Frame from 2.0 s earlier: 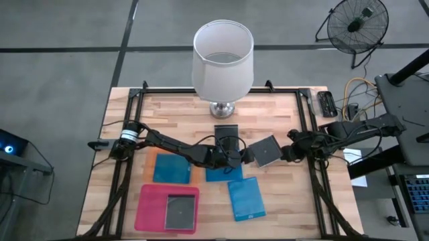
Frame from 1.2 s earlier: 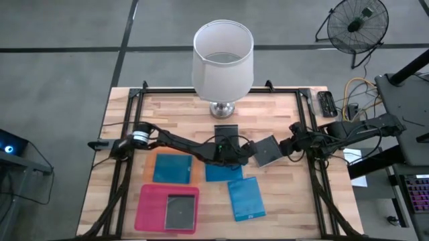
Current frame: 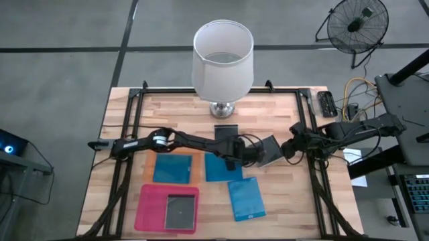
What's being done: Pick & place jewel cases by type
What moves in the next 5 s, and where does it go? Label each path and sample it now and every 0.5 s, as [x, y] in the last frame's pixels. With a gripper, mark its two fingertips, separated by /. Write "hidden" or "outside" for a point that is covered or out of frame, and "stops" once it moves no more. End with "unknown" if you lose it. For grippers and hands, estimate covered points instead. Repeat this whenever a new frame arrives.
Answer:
robot's right gripper: [283, 144]/[284, 143] [279, 145]/[285, 141] [275, 145]/[284, 141] [272, 148]/[280, 143] [270, 148]/[278, 144] [271, 144]/[280, 142] [272, 145]/[281, 143] [272, 146]/[281, 144] [269, 138]/[277, 136] [271, 141]/[280, 139] [271, 143]/[281, 141]

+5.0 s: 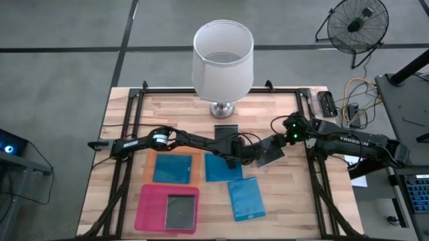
robot's right gripper: [271, 143]/[281, 141] [272, 144]/[281, 142] [271, 145]/[280, 144] [269, 145]/[278, 144] [270, 145]/[278, 144] [269, 147]/[277, 145] [266, 146]/[274, 145] [266, 145]/[274, 145] [266, 144]/[273, 144] [267, 151]/[275, 151] [267, 151]/[274, 150]

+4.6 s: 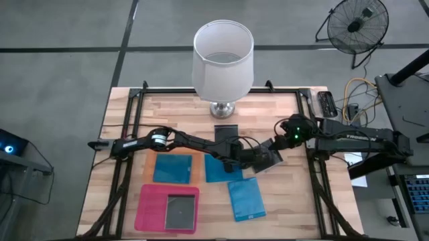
robot's left gripper: [250, 157]/[250, 157] [250, 157]/[250, 157] [254, 153]/[254, 153] [254, 154]/[254, 154] [254, 155]/[254, 155] [254, 155]/[254, 155] [254, 156]/[254, 156] [254, 155]/[255, 155] [257, 154]/[257, 154] [254, 150]/[254, 150] [246, 146]/[246, 146]

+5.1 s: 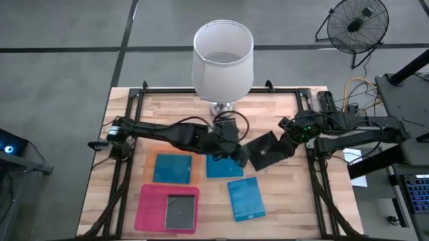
black jewel case: [265, 151] [246, 170] [227, 190] [206, 209] [201, 210] [197, 211] [197, 212] [198, 212] [198, 212] [199, 210] [195, 193]
robot's left gripper: [244, 148]/[245, 149] [218, 154]/[223, 159] [201, 163]/[204, 171] [195, 182]/[194, 192] [195, 190]/[195, 198] [191, 201]/[191, 208] [187, 208]/[187, 216] [186, 211]/[186, 214] [186, 213]/[186, 213] [185, 213]/[185, 213] [184, 186]/[185, 186]
robot's right gripper: [269, 151]/[269, 151] [255, 155]/[255, 155] [238, 184]/[238, 184] [216, 206]/[216, 205] [207, 209]/[207, 209] [206, 207]/[206, 207] [206, 208]/[206, 208] [207, 209]/[207, 209] [207, 210]/[207, 208] [213, 199]/[209, 186] [238, 157]/[238, 143]

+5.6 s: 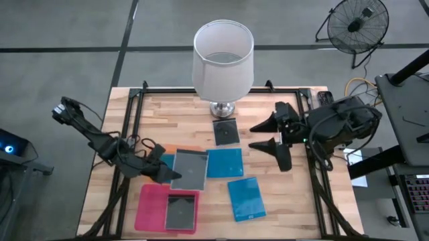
black jewel case: [189, 170] [182, 181] [178, 194] [177, 203] [178, 210] [179, 211] [179, 211] [177, 211] stops
robot's left gripper: [181, 176]/[181, 176] [176, 186]/[176, 186] [169, 199]/[169, 199] [169, 211]/[169, 211] [171, 216]/[171, 216] [172, 217]/[173, 217] [171, 216]/[174, 216] [168, 216]/[174, 216] [166, 214]/[173, 214] [161, 206]/[172, 208] [172, 183]/[182, 188]
robot's right gripper: [249, 144]/[250, 131] [264, 125]/[268, 113] [266, 124]/[270, 112] [265, 123]/[270, 111] [265, 123]/[269, 112] [263, 126]/[267, 114] stops

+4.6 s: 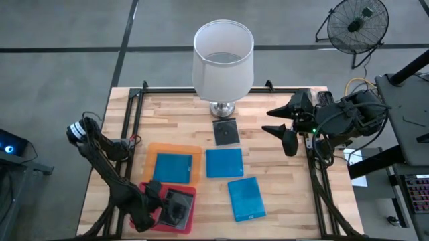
robot's left gripper: [162, 204]/[173, 207] [176, 175]/[186, 181] [188, 145]/[199, 150] [202, 132]/[213, 137] [210, 127]/[219, 130] [208, 130]/[217, 131] [214, 131]/[224, 132] [215, 130]/[225, 132] [214, 135]/[224, 140] stops
robot's right gripper: [262, 127]/[267, 114] [261, 122]/[269, 111] [252, 122]/[266, 113] [237, 130]/[247, 121] [234, 136]/[243, 130] [236, 128]/[245, 123] [235, 128]/[244, 124] [236, 131]/[244, 127] stops

